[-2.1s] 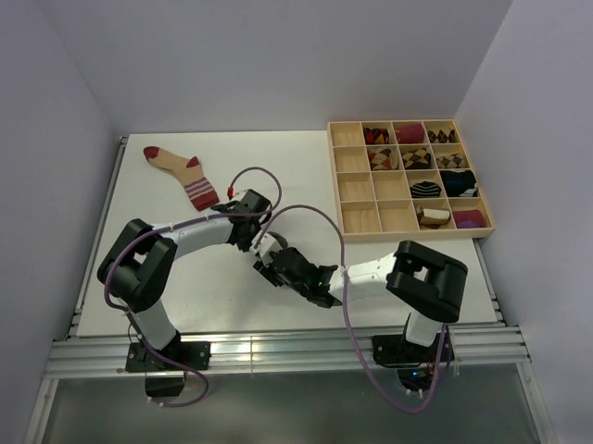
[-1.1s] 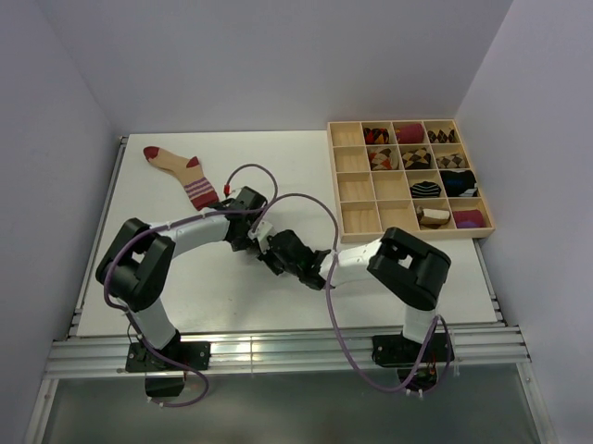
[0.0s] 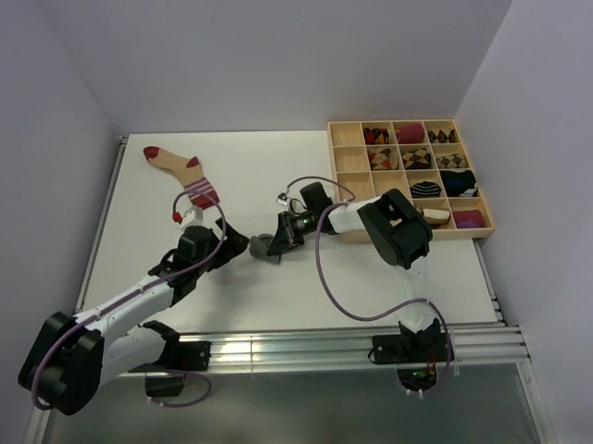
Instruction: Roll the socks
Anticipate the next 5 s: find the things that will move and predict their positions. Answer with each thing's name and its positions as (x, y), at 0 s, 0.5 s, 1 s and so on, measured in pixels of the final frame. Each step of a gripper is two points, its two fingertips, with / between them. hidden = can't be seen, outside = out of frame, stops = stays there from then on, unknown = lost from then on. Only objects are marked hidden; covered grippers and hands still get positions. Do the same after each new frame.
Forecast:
robot's left gripper: (225, 253)/(247, 239) (241, 251)/(261, 239) (254, 244)/(257, 242) (253, 245)/(255, 244) (253, 245)/(255, 244) (254, 244)/(255, 244) (236, 242)/(259, 234) (226, 248)/(248, 235) (237, 247)/(257, 235) (248, 245)/(261, 237) (257, 241)/(260, 239)
robot's right gripper: (269, 254)/(269, 254) (271, 253)/(271, 253) (272, 253)/(272, 253) (277, 251)/(285, 245) (266, 266)/(274, 254) (268, 257)/(268, 257) (268, 256)/(268, 256) (270, 254)/(270, 254) (272, 254)/(272, 254) (271, 254)/(271, 254) (274, 249)/(276, 249)

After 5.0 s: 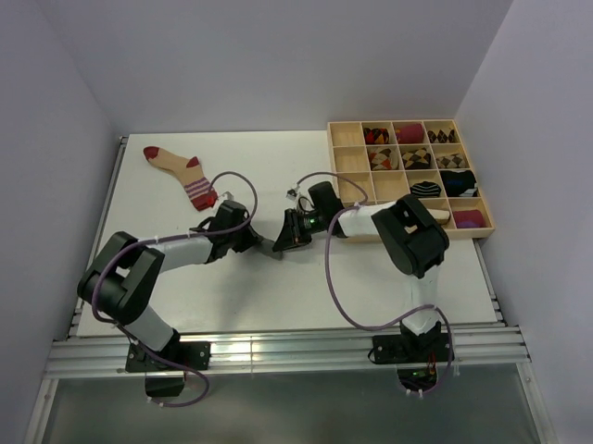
grey sock: (268, 248) (268, 248) hidden hidden hidden hidden (293, 229) (345, 184) (387, 188) hidden (389, 187)
robot's left gripper: (257, 241)/(260, 239) (256, 241)/(260, 239) (256, 240)/(260, 239) (256, 240)/(260, 239) (254, 239)/(258, 237) (215, 218)/(239, 204) (152, 193)/(178, 173) (121, 222)/(151, 203) (138, 230)/(168, 215) stops
robot's right gripper: (274, 249)/(276, 249) (263, 253)/(277, 240) (263, 264)/(276, 247) (261, 259)/(272, 244) (264, 252)/(266, 250) (273, 261)/(275, 259) (294, 237)/(297, 235) (358, 184)/(361, 183) (391, 195)/(394, 195) (394, 173)/(397, 173) (390, 193)/(393, 193)

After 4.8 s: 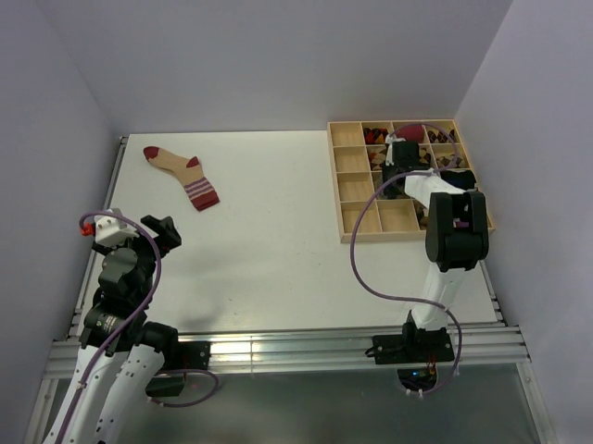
tan and red striped sock: (184, 175) (184, 175) (184, 175) (184, 175) (184, 175) (184, 175) (191, 180) (230, 217) (264, 248) (265, 248) (268, 245)
robot's left gripper: (137, 232)/(168, 217) (137, 232)/(168, 217) (137, 232)/(168, 217) (141, 231)/(172, 217) (172, 224)/(202, 214) (195, 188)/(219, 176) (211, 191)/(233, 180) (262, 265)/(288, 264) (249, 254)/(275, 248) (239, 273)/(262, 267) (237, 275)/(258, 268)
robot's right gripper: (389, 191)/(392, 191) (390, 194)/(393, 194) (386, 189)/(400, 190) (395, 155)/(418, 159) (413, 159)/(441, 169) (376, 196)/(401, 201) (371, 202)/(396, 205) (368, 205)/(393, 207) (328, 215)/(345, 212) (284, 211)/(291, 208) (275, 212)/(280, 211)

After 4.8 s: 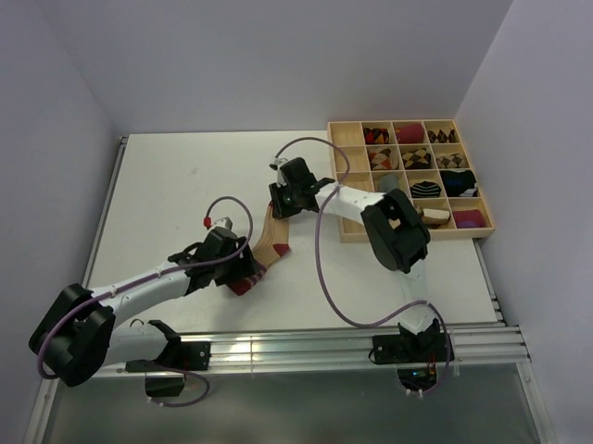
tan and red striped sock: (265, 249) (274, 237) (275, 236) (275, 235) (275, 235) (275, 235) (276, 233) (278, 231) (279, 229) stops
robot's left gripper: (237, 276)/(258, 269) (248, 265)/(267, 257) (236, 223)/(259, 211) (166, 230)/(191, 212) (161, 237)/(186, 219) (164, 237)/(189, 219) (165, 237)/(189, 219) (170, 238)/(193, 221) (201, 252)/(222, 235) (231, 257)/(249, 240) (237, 264)/(253, 246)
robot's right gripper: (274, 215)/(280, 213) (291, 194)/(297, 193) (281, 191)/(300, 184) (255, 271)/(267, 251) (254, 284)/(260, 265) (254, 285)/(260, 267) (250, 278)/(254, 263) (252, 271)/(252, 271) (260, 265)/(260, 265) (263, 257)/(263, 257) (268, 261)/(268, 261)

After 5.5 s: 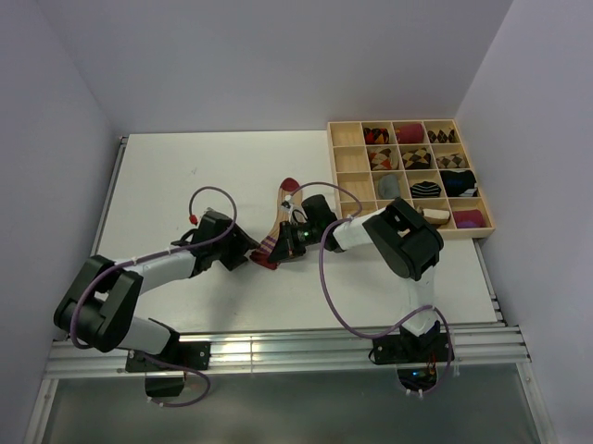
robot's left gripper: (247, 257)/(258, 244) (252, 256)/(255, 254) (251, 256)/(251, 256) (252, 251)/(252, 251) (252, 252)/(252, 252) (246, 255)/(248, 252) (236, 252)/(245, 242) (244, 263)/(254, 256) (252, 261)/(262, 254) (255, 256)/(261, 251) (258, 252)/(260, 251)
robot's right gripper: (269, 260)/(269, 260) (269, 260)/(269, 260) (267, 260)/(272, 257) (257, 267)/(266, 257) (257, 269)/(263, 261) (262, 262)/(262, 262) (266, 263)/(266, 263) (269, 262)/(269, 262) (269, 262)/(269, 262) (269, 262)/(269, 262) (272, 255)/(278, 254)

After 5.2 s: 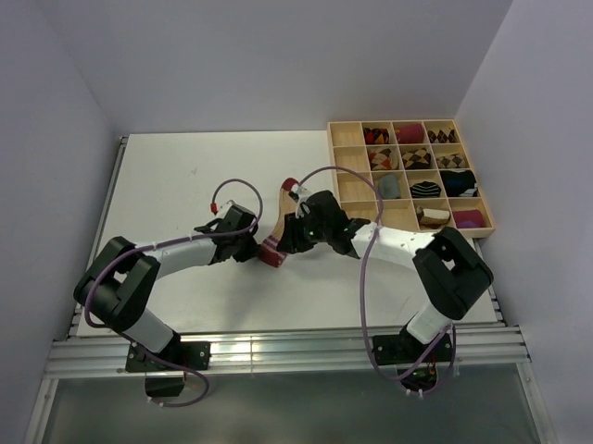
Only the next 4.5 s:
robot's left gripper: (257, 253)/(259, 252) (257, 254)/(259, 252) (257, 253)/(259, 252) (257, 254)/(259, 253) (250, 252)/(253, 251) (233, 255)/(250, 243) (236, 262)/(251, 249) (247, 266)/(255, 258) (257, 255)/(257, 255) (258, 250)/(258, 250)
robot's right gripper: (278, 248)/(283, 246) (268, 258)/(269, 257) (269, 259)/(276, 255) (267, 265)/(274, 258) (268, 258)/(269, 258) (268, 262)/(268, 262) (269, 269)/(269, 269) (269, 269)/(269, 269) (269, 267)/(272, 266) (267, 267)/(277, 256)

